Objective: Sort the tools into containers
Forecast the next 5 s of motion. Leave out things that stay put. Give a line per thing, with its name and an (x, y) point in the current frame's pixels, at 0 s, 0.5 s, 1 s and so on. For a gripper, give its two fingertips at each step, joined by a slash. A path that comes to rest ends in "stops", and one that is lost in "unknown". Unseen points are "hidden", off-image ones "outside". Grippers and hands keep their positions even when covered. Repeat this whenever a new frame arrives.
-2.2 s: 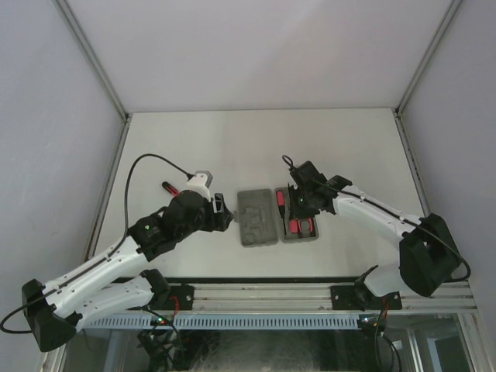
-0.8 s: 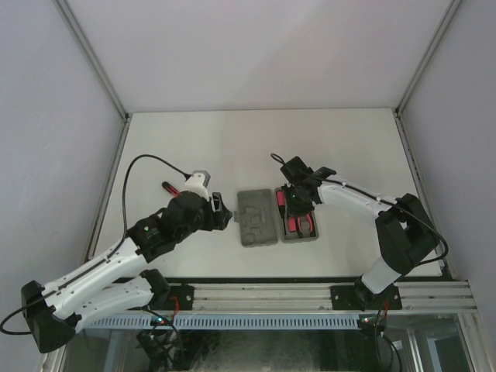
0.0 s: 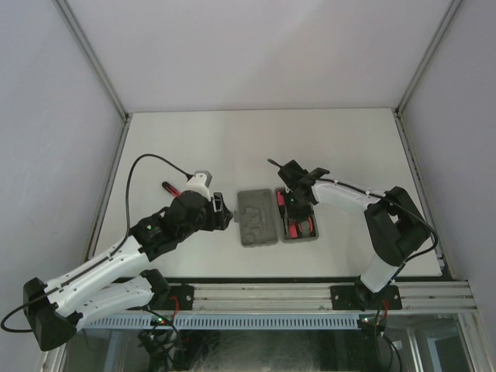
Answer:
robot's left gripper: (215, 212)/(231, 213) (215, 212)/(231, 213) (215, 213)/(231, 214) (215, 213)/(231, 214) (215, 213)/(231, 214) (215, 213)/(231, 214) (215, 213)/(231, 214) (211, 210)/(227, 211) (197, 212)/(215, 212) (183, 211)/(201, 208) (171, 214)/(188, 207)
robot's right gripper: (292, 224)/(294, 223) (289, 224)/(296, 223) (291, 216)/(295, 216) (292, 217)/(294, 217) (292, 218)/(294, 218) (292, 219)/(292, 219) (291, 220)/(292, 220) (283, 205)/(290, 204) (292, 206)/(300, 205) (297, 206)/(308, 204) (301, 206)/(313, 204)

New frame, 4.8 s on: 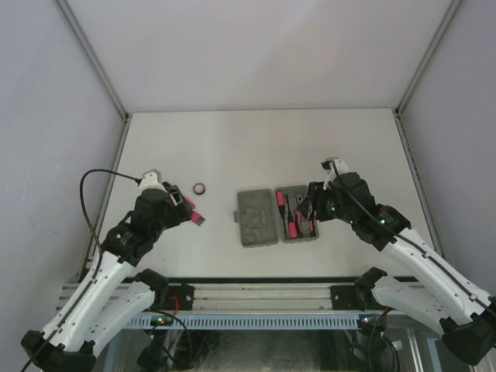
red and black utility knife: (178, 195) (178, 195) (178, 195) (178, 195) (178, 195) (178, 196) (178, 197) (180, 195) (199, 199) (216, 214) (219, 219)
robot's left gripper: (172, 212)/(190, 206) (173, 215)/(191, 207) (172, 214)/(187, 204) (168, 205)/(181, 194) (167, 196)/(180, 186) (171, 197)/(179, 191) (173, 196)/(177, 194) (172, 190)/(176, 188) (199, 197)/(203, 195) (217, 213)/(222, 213) (216, 216)/(225, 216)
robot's right gripper: (299, 207)/(311, 205) (303, 211)/(315, 209) (304, 221)/(316, 219) (305, 225)/(316, 224) (306, 227)/(317, 226) stops

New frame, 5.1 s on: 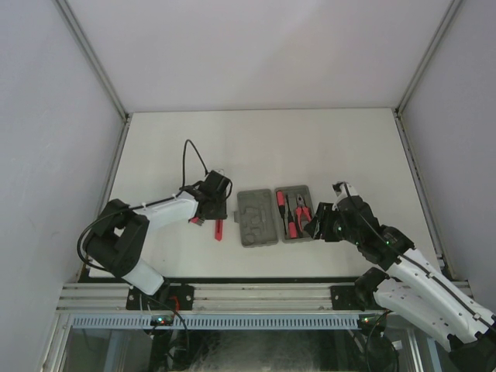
red and black utility knife: (219, 219) (215, 216) (215, 206) (226, 214) (244, 227) (252, 233) (258, 237) (273, 225) (285, 214) (287, 210) (290, 204)
robot's left gripper: (216, 216)/(223, 216) (214, 214)/(219, 214) (212, 200)/(217, 200) (224, 211)/(229, 213) (247, 224)/(252, 227) (254, 228)/(258, 231) (258, 234)/(262, 238) (256, 229)/(266, 238) (248, 217)/(264, 230) (232, 202)/(249, 213) (246, 197)/(254, 205)
robot's right gripper: (305, 228)/(316, 228) (307, 226)/(319, 226) (305, 211)/(316, 211) (283, 225)/(296, 225) (278, 206)/(290, 207) (268, 207)/(278, 209) (265, 214)/(270, 215) (270, 213)/(273, 214) (294, 207)/(296, 208) (313, 197)/(312, 198) (314, 188)/(313, 188)

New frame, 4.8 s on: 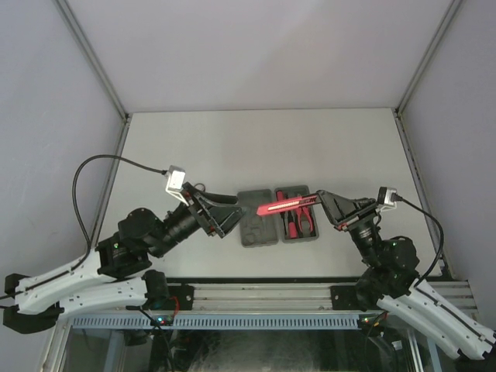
red and black utility knife: (291, 204) (287, 204) (292, 205) (293, 208) (283, 211) (264, 215) (265, 221) (264, 218) (264, 217) (267, 223) (271, 225)
robot's left gripper: (239, 198)/(251, 206) (262, 203)/(269, 208) (271, 208)/(272, 209) (273, 210)/(274, 211) (264, 211)/(266, 212) (251, 215)/(253, 216) (253, 220)/(254, 221) (251, 215)/(252, 215) (252, 217)/(253, 217) (254, 221)/(255, 222) (256, 224)/(257, 225)
robot's right gripper: (319, 191)/(318, 190) (313, 188)/(312, 188) (319, 190)/(318, 190) (322, 194)/(320, 192) (326, 200)/(326, 198) (310, 210)/(319, 202) (295, 218)/(304, 208) (284, 234)/(292, 217) (280, 228)/(288, 209) (281, 230)/(286, 213) (282, 229)/(284, 220)

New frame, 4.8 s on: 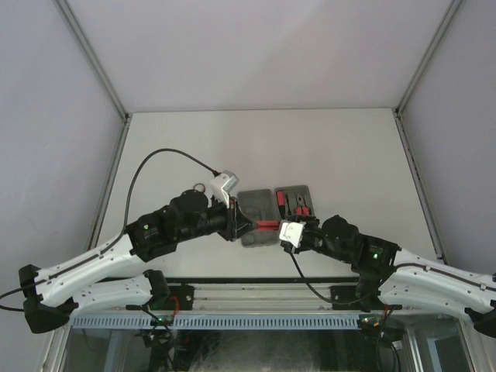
red and black utility knife: (270, 226) (275, 225) (274, 214) (263, 212) (252, 209) (248, 213) (246, 215) (246, 215) (247, 214) (255, 212) (266, 213)
robot's left gripper: (255, 223)/(256, 224) (256, 222)/(260, 225) (248, 210)/(261, 219) (235, 194)/(249, 201) (232, 193)/(246, 199) (238, 195)/(246, 198) (243, 197)/(244, 197) (244, 197)/(245, 198) (244, 199)/(245, 199) (235, 196)/(245, 199) (225, 196)/(235, 196)
robot's right gripper: (281, 231)/(284, 217) (283, 229)/(285, 222) (282, 225)/(286, 219) (264, 229)/(269, 224) (253, 230)/(258, 226) (248, 234)/(254, 230) (246, 236)/(252, 230) (244, 236)/(254, 226) (246, 231)/(251, 227) (254, 228)/(259, 226) (264, 233)/(269, 232)

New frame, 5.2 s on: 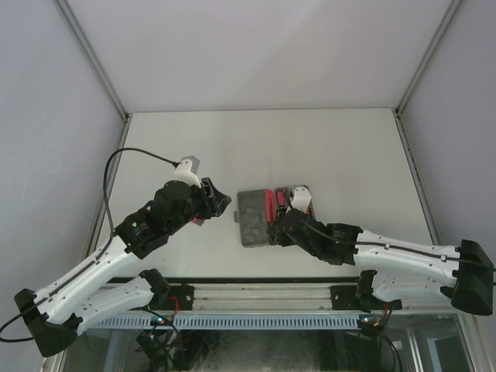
robot's left gripper: (218, 198)/(229, 198) (206, 197)/(221, 197) (199, 195)/(219, 193) (220, 208)/(235, 205) (228, 209)/(238, 207) (234, 215)/(239, 214) (238, 215)/(238, 215) stops
robot's right gripper: (270, 229)/(275, 228) (271, 223)/(277, 222) (268, 226)/(273, 225) (269, 226)/(274, 226) (268, 227)/(273, 226) (268, 227)/(273, 226) (269, 228)/(274, 227) (269, 223)/(274, 222) (269, 224)/(275, 223) (266, 225)/(275, 224) (268, 219)/(271, 219)

